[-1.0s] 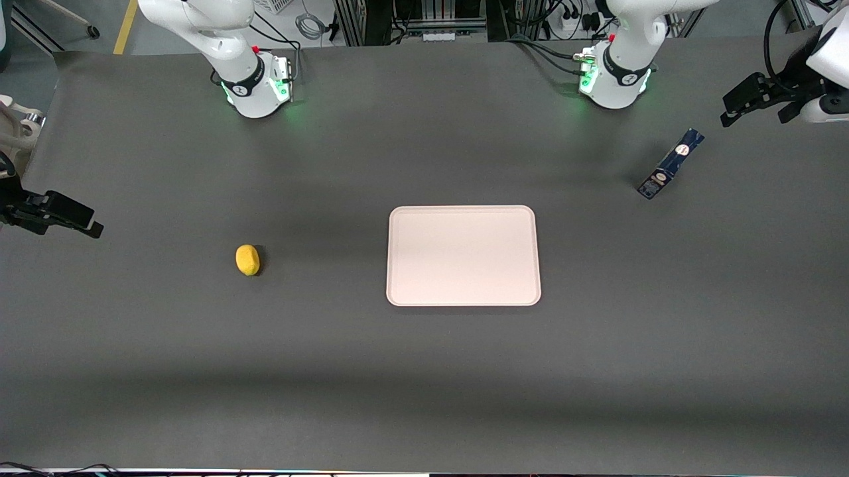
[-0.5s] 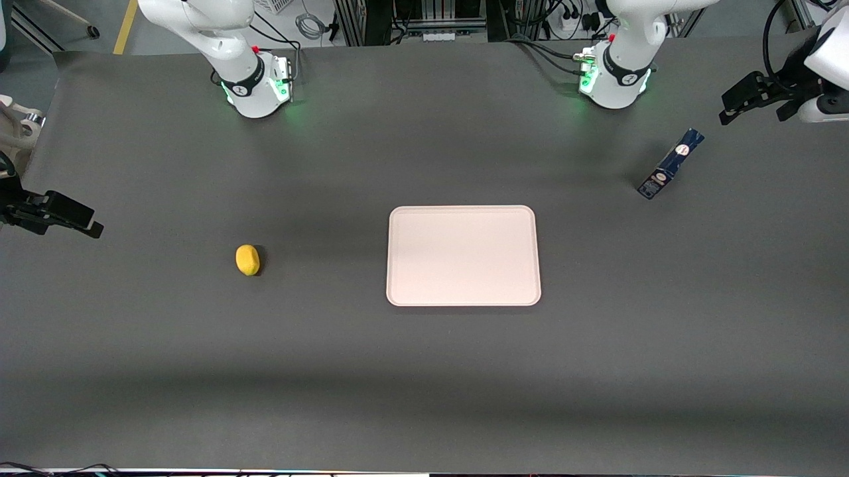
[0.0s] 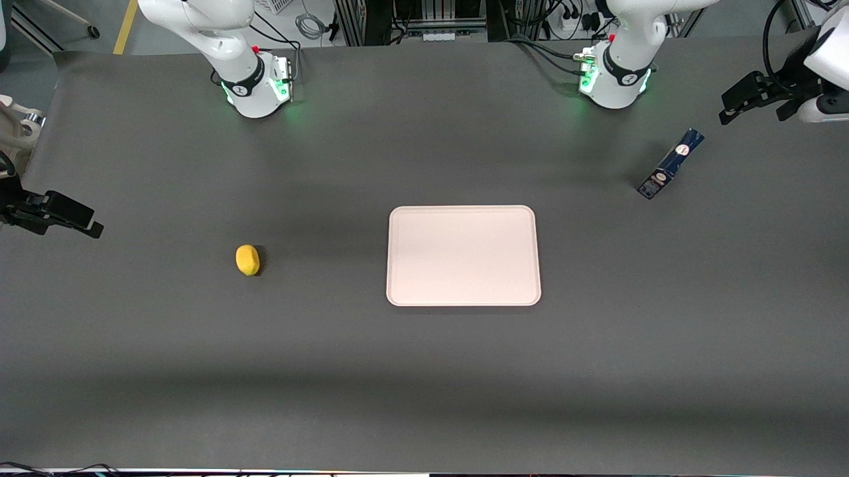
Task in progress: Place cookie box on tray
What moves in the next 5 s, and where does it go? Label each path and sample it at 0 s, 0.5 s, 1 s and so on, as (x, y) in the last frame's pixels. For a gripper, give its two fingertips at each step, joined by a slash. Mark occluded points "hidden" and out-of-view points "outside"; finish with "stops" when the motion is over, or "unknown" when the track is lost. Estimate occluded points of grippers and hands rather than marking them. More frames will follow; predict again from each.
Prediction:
dark blue cookie box: (670, 164) (670, 164) (670, 164) (670, 164) (670, 164) (670, 164) (672, 166) (687, 167) (707, 157) (658, 156) (560, 199)
right gripper: (720, 115)/(724, 125) (722, 107)/(726, 117) (753, 60)/(755, 69) (737, 56)/(740, 65) (681, 117)/(688, 128) (667, 145)/(679, 157) (662, 157)/(676, 167) (677, 157)/(692, 167) (699, 146)/(716, 155) (648, 145)/(667, 153) (550, 192)/(569, 197)

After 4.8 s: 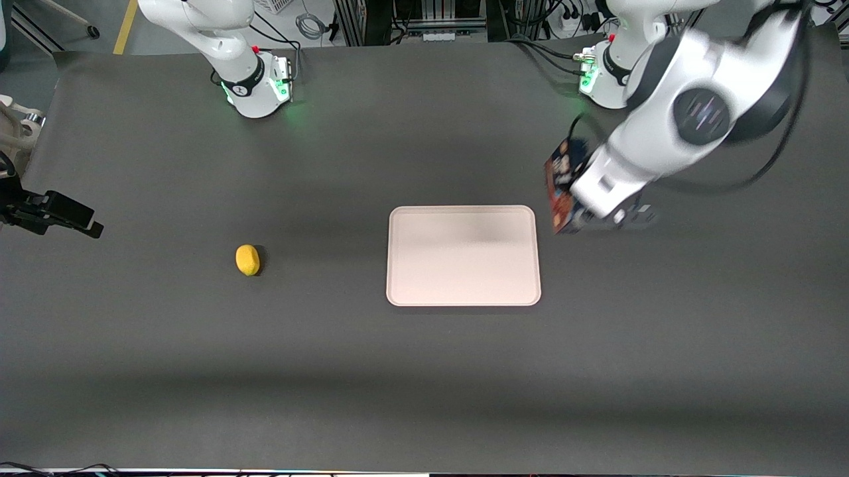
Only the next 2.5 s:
dark blue cookie box: (569, 184) (541, 229) (527, 249) stops
right gripper: (560, 176)/(578, 183) (531, 223)/(550, 225) (516, 245)/(536, 245) (524, 242)/(546, 242) (594, 190)/(601, 201) (728, 103)/(733, 112)

